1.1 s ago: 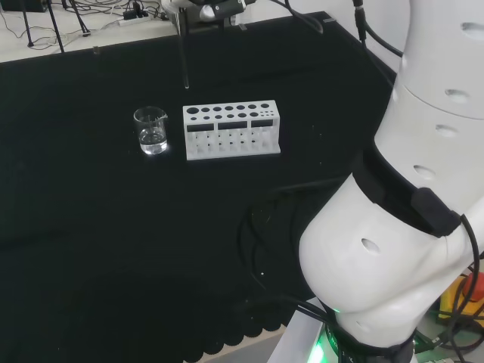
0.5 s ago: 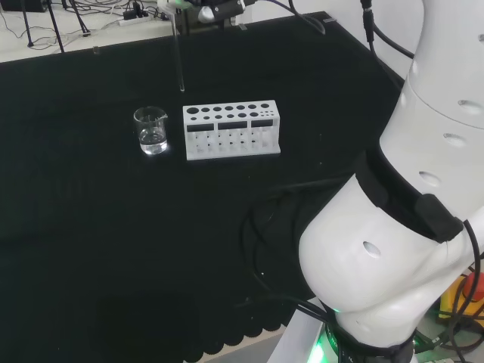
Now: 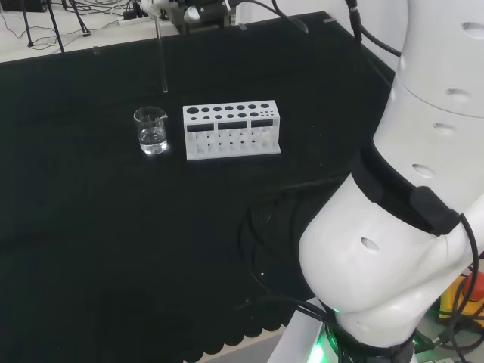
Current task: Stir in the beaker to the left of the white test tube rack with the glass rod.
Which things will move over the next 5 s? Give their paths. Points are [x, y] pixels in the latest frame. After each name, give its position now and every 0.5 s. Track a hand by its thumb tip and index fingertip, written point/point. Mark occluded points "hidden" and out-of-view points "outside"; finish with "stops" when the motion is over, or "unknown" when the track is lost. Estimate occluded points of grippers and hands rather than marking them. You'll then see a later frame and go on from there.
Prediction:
glass stirring rod: [160, 41] [144, 50] [140, 63] [144, 80] [147, 91] [147, 97] [147, 102] [145, 99] [148, 96] stops
white and black robot hand: [157, 8]/[151, 12] [141, 17]/[135, 21] [138, 28]/[132, 33] [141, 43]/[136, 48] [145, 55]/[139, 61] [145, 61]/[139, 67] [145, 67]/[139, 73] [142, 64]/[137, 70] [146, 61]/[140, 67] stops

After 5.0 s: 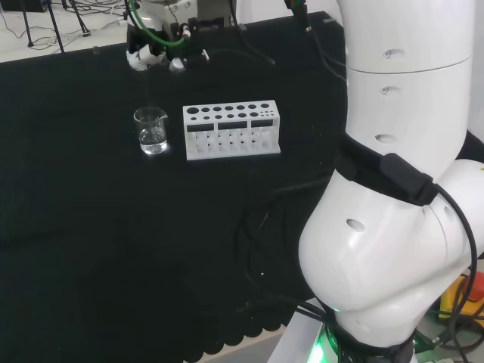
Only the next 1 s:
glass stirring rod: [148, 96] [148, 98] [137, 97]
white and black robot hand: [145, 61]/[139, 67] [146, 62]/[140, 68] [134, 61]/[128, 67]

